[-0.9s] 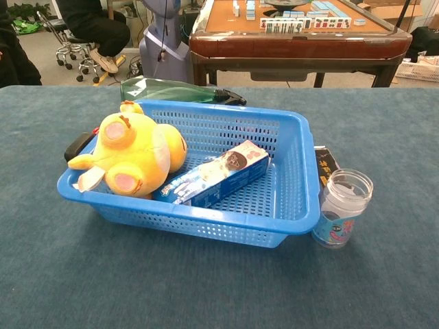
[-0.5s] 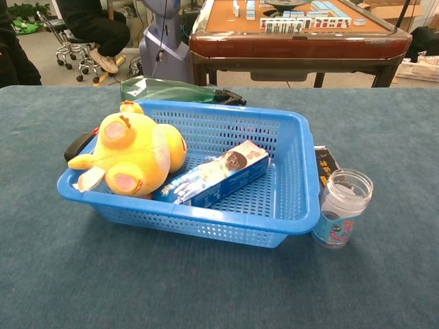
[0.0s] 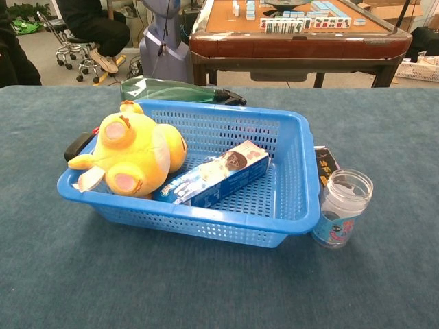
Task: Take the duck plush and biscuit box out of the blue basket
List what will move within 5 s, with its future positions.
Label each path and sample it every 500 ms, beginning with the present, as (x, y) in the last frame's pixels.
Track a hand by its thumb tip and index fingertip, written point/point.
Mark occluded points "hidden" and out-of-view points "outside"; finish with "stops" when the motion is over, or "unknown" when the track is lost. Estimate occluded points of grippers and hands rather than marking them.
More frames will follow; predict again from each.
yellow duck plush: (134, 152) (134, 152) (134, 152) (136, 151) (154, 125) (206, 46) (310, 61) (306, 97) (299, 106) stops
white five-fingered robot hand: outside (346, 151)/(281, 82) (215, 170)/(144, 100) (158, 171)/(95, 111) (164, 139)/(128, 92) (217, 58)/(189, 9) (316, 70)/(290, 27) (313, 68)/(295, 6) (257, 139)/(214, 91) (230, 177)/(184, 140) (226, 191)/(185, 160)

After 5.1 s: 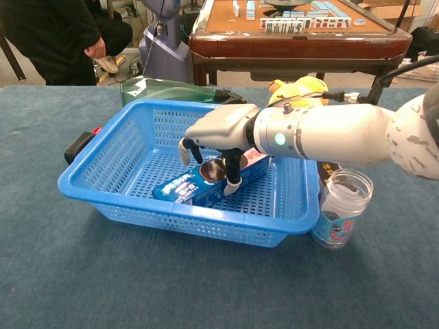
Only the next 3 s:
blue and pink biscuit box: (212, 178) (211, 165) (209, 101) (368, 71) (404, 134) (399, 161) (396, 172)
white five-fingered robot hand: (226, 193)/(186, 163) (219, 178)/(194, 149) (213, 115)/(192, 77) (366, 86)/(350, 47) (412, 147)/(389, 115) (427, 132)/(390, 75) outside

